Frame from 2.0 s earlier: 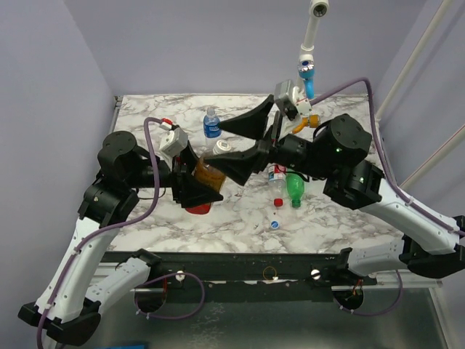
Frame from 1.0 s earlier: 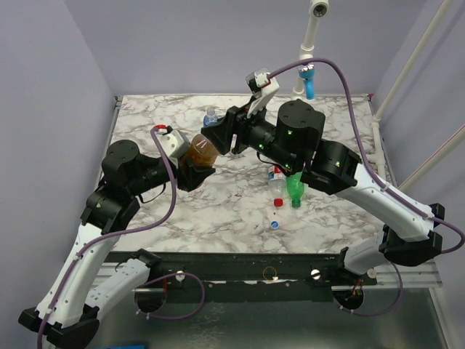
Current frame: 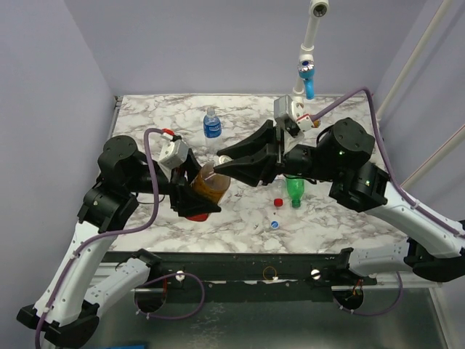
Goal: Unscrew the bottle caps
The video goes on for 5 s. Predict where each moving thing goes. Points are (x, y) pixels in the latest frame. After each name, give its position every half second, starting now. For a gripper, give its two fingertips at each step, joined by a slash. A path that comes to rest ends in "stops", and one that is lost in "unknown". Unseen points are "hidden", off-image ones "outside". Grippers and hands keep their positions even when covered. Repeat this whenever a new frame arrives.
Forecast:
amber tea bottle: (208, 188) (206, 165) (201, 157) (199, 155) (207, 174) (209, 169) (205, 160) (200, 153) (201, 152) (210, 175) (212, 177)
white bottle cap: (225, 161) hidden hidden hidden (222, 152) (222, 139) hidden hidden hidden (222, 148) (226, 150)
robot's left gripper: (223, 187)/(221, 205) (215, 162)/(222, 178) (205, 151)/(215, 166) (203, 150)/(214, 165) (219, 169)/(223, 187) (225, 182)/(224, 199) (210, 150)/(220, 164) (206, 148)/(217, 162) (206, 148)/(216, 162) (222, 174)/(225, 191) (225, 180)/(226, 196)
robot's right gripper: (215, 166)/(217, 155) (198, 131)/(223, 108) (202, 128)/(214, 120) (202, 126)/(209, 122) (211, 153)/(215, 144) (212, 171)/(220, 136) (195, 122)/(221, 107) (201, 118)/(218, 111) (202, 119)/(209, 116) (212, 151)/(214, 141) (215, 162)/(221, 131)

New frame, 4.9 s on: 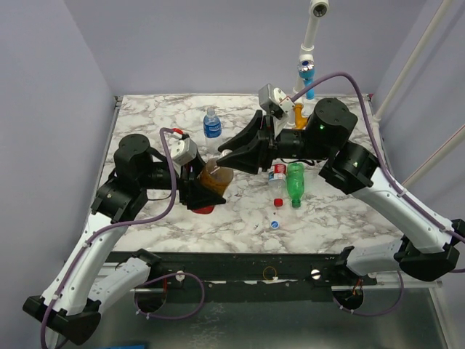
amber tea bottle: (212, 182) (211, 162) (204, 151) (204, 151) (208, 160) (213, 177) (208, 169) (202, 158) (202, 157) (204, 158) (207, 163)
white bottle cap: (227, 155) (223, 135) hidden hidden hidden hidden hidden hidden hidden (256, 214) (256, 214)
robot's left gripper: (226, 182)/(226, 198) (216, 162)/(223, 177) (208, 148)/(218, 162) (208, 148)/(218, 162) (210, 151)/(220, 165) (227, 182)/(227, 197) (218, 165)/(224, 181) (205, 154)/(216, 168) (204, 154)/(215, 168) (207, 155)/(217, 170) (212, 161)/(220, 176)
robot's right gripper: (217, 160)/(218, 149) (214, 117)/(235, 98) (204, 122)/(221, 111) (203, 121)/(210, 117) (206, 126)/(211, 121) (218, 151)/(218, 141) (248, 142)/(252, 135) (247, 199)/(252, 195) (252, 210)/(258, 208) (246, 202)/(264, 196) (235, 149)/(250, 130)

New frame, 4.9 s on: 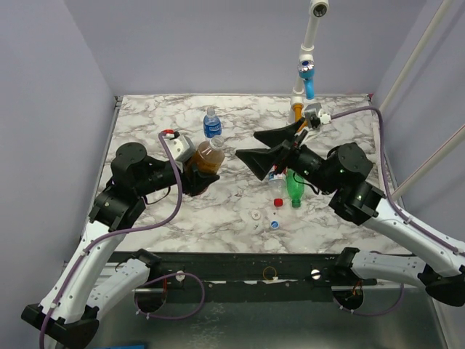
amber tea bottle: (207, 162) (208, 166) (212, 166) (225, 163) (236, 156) (240, 148) stops
robot's left gripper: (211, 160)/(220, 175) (215, 165)/(222, 180) (212, 160)/(225, 185) (186, 150)/(209, 170) (182, 160)/(205, 177) (180, 162)/(203, 180) (183, 163)/(205, 181) (189, 158)/(210, 177) (195, 158)/(214, 178) stops
robot's right gripper: (237, 151)/(253, 134) (213, 150)/(222, 134) (212, 141)/(215, 137) (221, 137)/(226, 133) (228, 133)/(233, 130) (233, 129)/(239, 126) (228, 127)/(248, 119) (242, 151)/(267, 144) (265, 188)/(290, 188) (266, 189)/(287, 190) (271, 190)/(281, 191)

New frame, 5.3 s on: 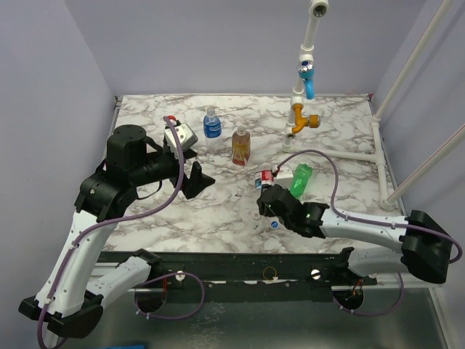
clear bottle with red label: (265, 187) (228, 180) (200, 167) (195, 178) (191, 185) (192, 177) (197, 155) (196, 145) (193, 142) (195, 147) (198, 151)
red bottle cap: hidden (248, 210) (227, 196) (223, 199) hidden (221, 182) (220, 144) (214, 129) hidden hidden hidden
robot's left gripper: (199, 155)/(215, 179) (200, 154)/(209, 190) (201, 165)/(201, 200) (202, 168)/(199, 197) (204, 171)/(202, 194) (203, 172)/(203, 189) (208, 144)/(217, 158) (207, 135)/(217, 149) (204, 133)/(215, 146) (211, 133)/(219, 147) (220, 154)/(222, 172)
robot's right gripper: (260, 199)/(270, 198) (234, 199)/(240, 193) (209, 188)/(215, 179) (205, 197)/(210, 188) (199, 200)/(204, 190) (196, 186)/(212, 161) (212, 126)/(239, 107) (201, 114)/(224, 103) (201, 113)/(210, 109) (199, 116)/(206, 109) (202, 146)/(203, 131)

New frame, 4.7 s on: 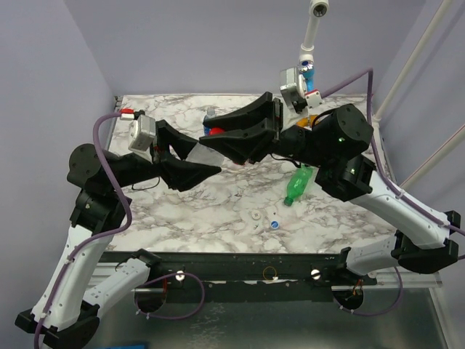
clear bottle with red label: (198, 156) (199, 146) (197, 138) (195, 135) (195, 135) (197, 139) (200, 151) (201, 149) (197, 137) (196, 136) (201, 151)
red bottle cap: (217, 134) hidden (214, 110) hidden hidden hidden (219, 128) (225, 140) hidden (214, 111) (221, 129)
robot's left gripper: (218, 147)/(221, 164) (220, 144)/(224, 160) (208, 126)/(218, 139) (207, 125)/(217, 138) (207, 125)/(217, 138) (207, 125)/(217, 138) (221, 156)/(222, 174) (219, 141)/(225, 156) (206, 125)/(217, 138) (204, 123)/(215, 135) (221, 152)/(224, 169)
robot's right gripper: (199, 139)/(201, 126) (195, 130)/(215, 98) (197, 109)/(224, 97) (201, 109)/(217, 103) (200, 107)/(213, 101) (200, 107)/(208, 103) (205, 152)/(206, 138) (199, 116)/(223, 94) (197, 109)/(217, 101) (202, 107)/(211, 103) (211, 148)/(214, 136)

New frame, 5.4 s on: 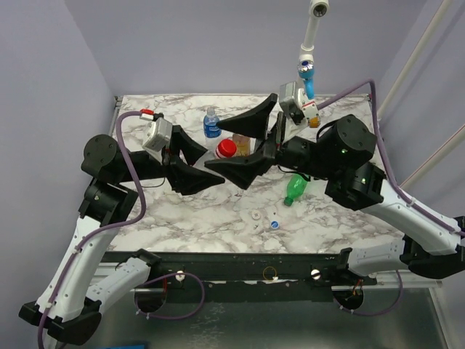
clear bottle with red label: (204, 164) (200, 138) (198, 135) (198, 138) (201, 143) (204, 149) stops
red bottle cap: (227, 148) hidden (216, 109) (216, 112) (229, 130) (246, 154) hidden hidden hidden hidden (267, 207)
robot's left gripper: (224, 159)/(224, 177) (213, 130)/(222, 143) (209, 127)/(219, 139) (208, 127)/(218, 139) (224, 162)/(225, 178) (223, 162)/(225, 178) (210, 145)/(219, 157) stops
robot's right gripper: (207, 159)/(217, 122) (199, 108)/(227, 94) (202, 108)/(218, 101) (203, 109)/(212, 105) (211, 148)/(213, 136) (233, 138)/(239, 128) (248, 193)/(255, 189) (261, 198)/(268, 197) (264, 203)/(271, 202) (263, 197)/(277, 196) (250, 154)/(270, 144)

